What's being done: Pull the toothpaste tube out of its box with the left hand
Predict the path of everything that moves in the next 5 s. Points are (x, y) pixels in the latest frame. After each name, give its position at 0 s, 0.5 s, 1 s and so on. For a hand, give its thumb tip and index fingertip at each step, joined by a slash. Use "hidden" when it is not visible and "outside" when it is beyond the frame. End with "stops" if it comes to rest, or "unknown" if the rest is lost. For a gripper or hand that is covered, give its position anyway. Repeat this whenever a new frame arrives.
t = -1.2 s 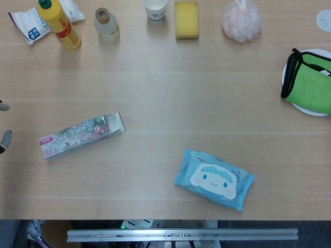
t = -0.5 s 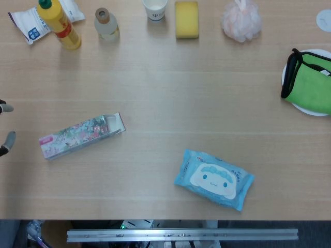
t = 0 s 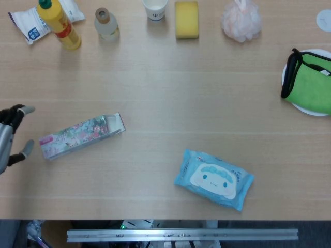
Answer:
left robot hand: (32, 141)/(34, 109) (51, 152)/(55, 110) (64, 159)/(71, 111) (68, 155)/(73, 108) (70, 153)/(74, 106) (71, 153)/(76, 109) (72, 154)/(76, 112) (73, 153)/(76, 119) (75, 151)/(76, 123) (76, 151)/(77, 123) (69, 146)/(75, 119)

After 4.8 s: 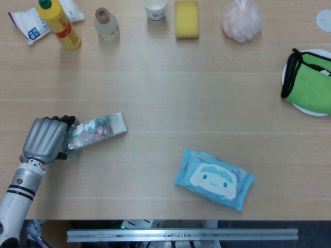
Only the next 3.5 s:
floral toothpaste box: (84, 135) (76, 123) (61, 109) (51, 107) (49, 105) (59, 106) (68, 119) (69, 128)
white toothpaste tube: hidden hidden hidden (111, 106) (121, 106) (126, 106) stops
left robot hand: (74, 151)/(78, 123) (63, 138)/(71, 113) (56, 122)/(67, 102) (52, 120)/(63, 101) (48, 117)/(60, 99) (49, 121)/(58, 95) (53, 129)/(60, 91) (48, 131)/(52, 88)

